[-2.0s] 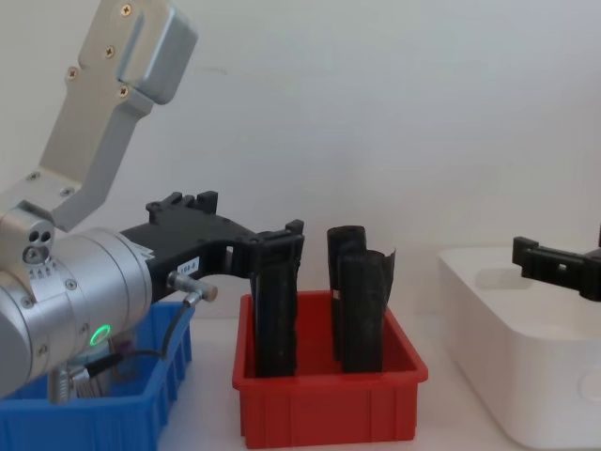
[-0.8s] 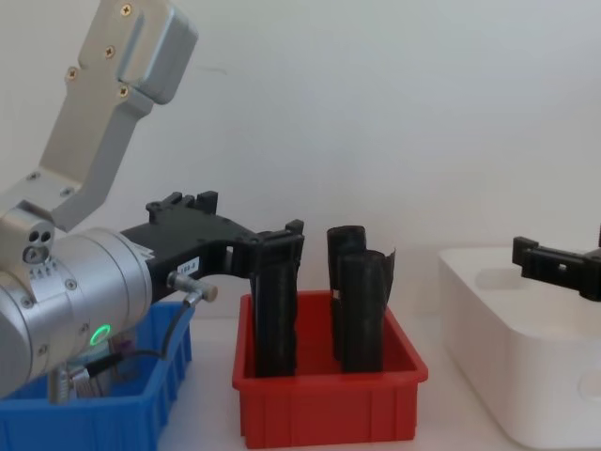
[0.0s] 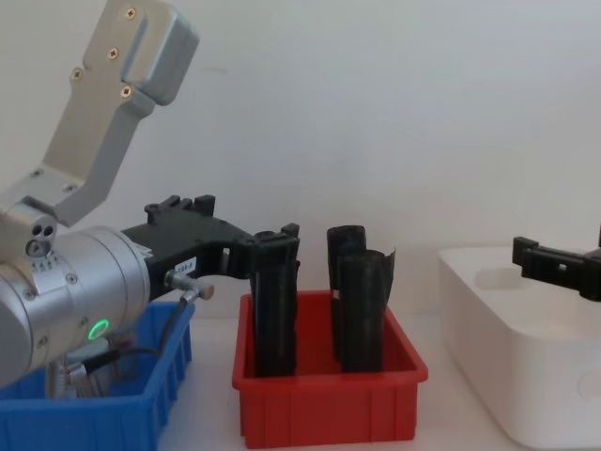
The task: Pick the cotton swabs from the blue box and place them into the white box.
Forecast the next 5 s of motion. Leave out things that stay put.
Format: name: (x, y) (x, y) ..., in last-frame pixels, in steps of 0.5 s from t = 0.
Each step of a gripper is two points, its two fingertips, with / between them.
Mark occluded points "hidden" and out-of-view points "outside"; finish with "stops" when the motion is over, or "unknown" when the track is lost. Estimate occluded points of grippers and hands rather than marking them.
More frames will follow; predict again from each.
cotton swab jar with light blue lid: (84, 377) (84, 377) (84, 377) (84, 377) (83, 376) (83, 376) (81, 366) (93, 332) (133, 287) (187, 250) (215, 233)
left gripper: (206, 207)/(291, 238) (158, 241)/(237, 270) (104, 278)/(181, 301) (69, 313)/(143, 331) (64, 325)/(128, 339) (59, 337)/(114, 348) (59, 331)/(108, 341) (74, 290)/(122, 303) (120, 239)/(166, 253) (179, 201)/(220, 215) (209, 182)/(249, 196)
right gripper: (521, 251)/(599, 236) (521, 251)/(599, 236) (521, 251)/(599, 236) (521, 251)/(599, 236) (521, 251)/(599, 236) (521, 251)/(599, 236) (521, 251)/(599, 236) (521, 251)/(599, 236) (521, 251)/(599, 236) (521, 251)/(599, 236) (503, 251)/(584, 233)

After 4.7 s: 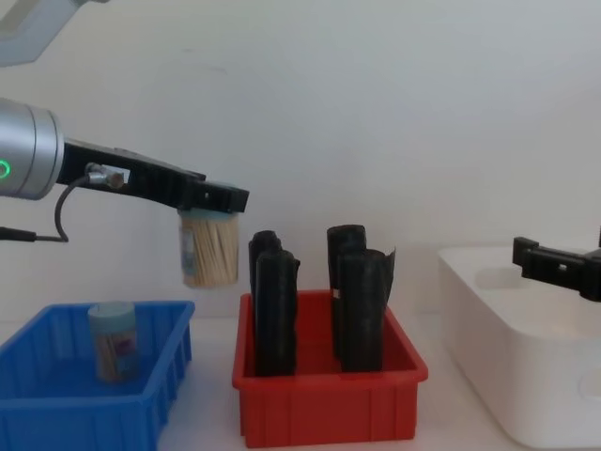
cotton swab jar with light blue lid: (208, 236) (219, 230) (230, 225) (235, 222) (236, 222) (236, 222) (236, 222) (236, 222) (235, 221) (235, 221) (257, 220)
left gripper: (203, 185)/(242, 200) (214, 179)/(253, 194) (225, 173)/(264, 188) (230, 171)/(269, 185) (230, 170)/(269, 184) (230, 170)/(269, 184) (230, 170)/(269, 184) (230, 170)/(269, 184) (227, 169)/(271, 185) (221, 168)/(275, 186) (218, 167)/(277, 187)
right gripper: (521, 251)/(599, 236) (491, 251)/(572, 232) (462, 251)/(544, 228) (403, 252)/(488, 224) (338, 252)/(418, 220) (291, 246)/(362, 214) (251, 242)/(321, 211) (225, 245)/(288, 219) (215, 246)/(266, 226) (215, 246)/(266, 227) (237, 242)/(286, 225)

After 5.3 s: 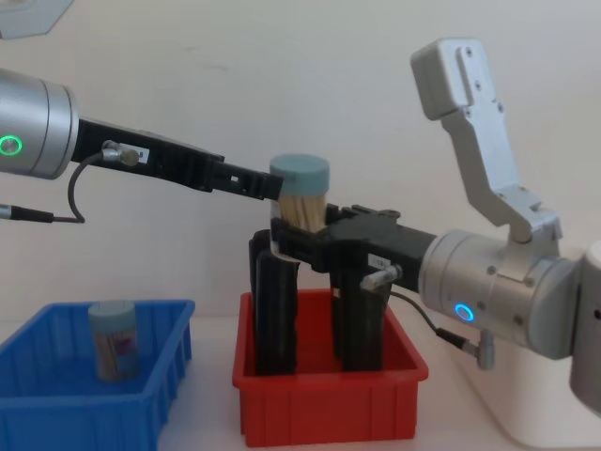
cotton swab jar with light blue lid: (299, 210) (425, 174) (559, 160) (585, 198) (599, 254) (595, 370) (599, 384) stops
left gripper: (218, 167)/(277, 187) (218, 167)/(277, 187) (218, 167)/(277, 187) (218, 167)/(277, 187) (218, 167)/(277, 187) (218, 167)/(277, 187) (218, 167)/(277, 187) (218, 171)/(279, 193) (220, 181)/(284, 209) (218, 191)/(291, 223) (214, 198)/(296, 233)
right gripper: (278, 231)/(329, 215) (399, 195)/(454, 185) (531, 179)/(588, 172) (572, 214)/(596, 207) (595, 242)/(599, 234) (588, 249)/(599, 237) (590, 242)/(599, 231) (587, 240)/(599, 229) (573, 245)/(599, 232) (545, 250)/(599, 235) (524, 252)/(599, 237)

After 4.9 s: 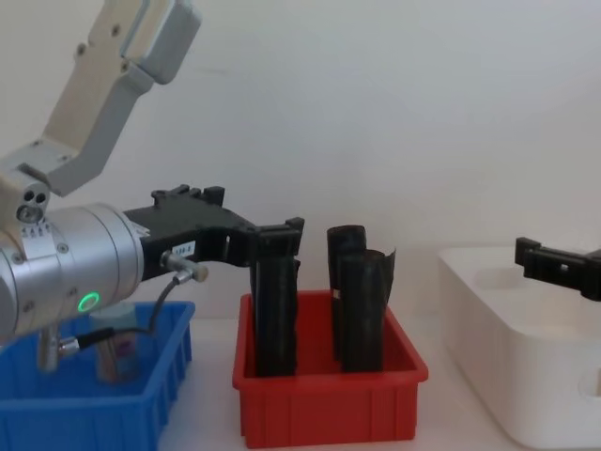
black garbage bag roll: (362, 324) (362, 324) (362, 324) (362, 324) (362, 324) (362, 324) (360, 324) (352, 318) (361, 278) (397, 193) (457, 138)
right gripper: (524, 252)/(599, 237) (522, 251)/(599, 236) (511, 254)/(593, 238) (472, 263)/(551, 245) (417, 275)/(487, 255) (364, 285)/(426, 263) (327, 287)/(382, 266) (320, 280)/(367, 267) (332, 236)/(381, 225) (369, 146)/(423, 139) (427, 88)/(486, 81)

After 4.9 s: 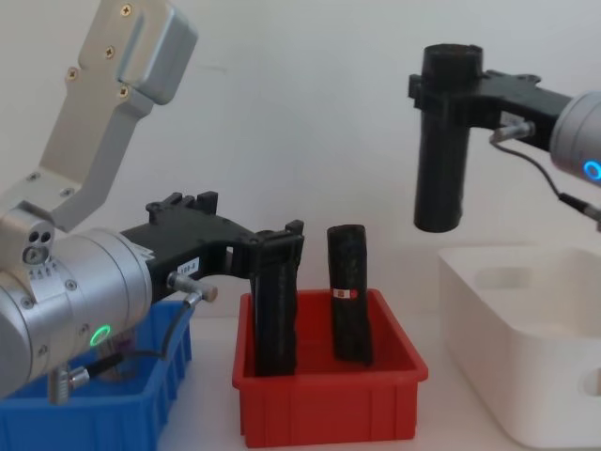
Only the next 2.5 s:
black garbage bag roll: (445, 137) (503, 142) (528, 188) (540, 315) (576, 354) (574, 354)
right gripper: (416, 86)/(474, 80) (471, 92)/(532, 85) (492, 141)/(550, 131) (486, 173)/(553, 153) (485, 178)/(559, 155) (486, 179)/(560, 156)

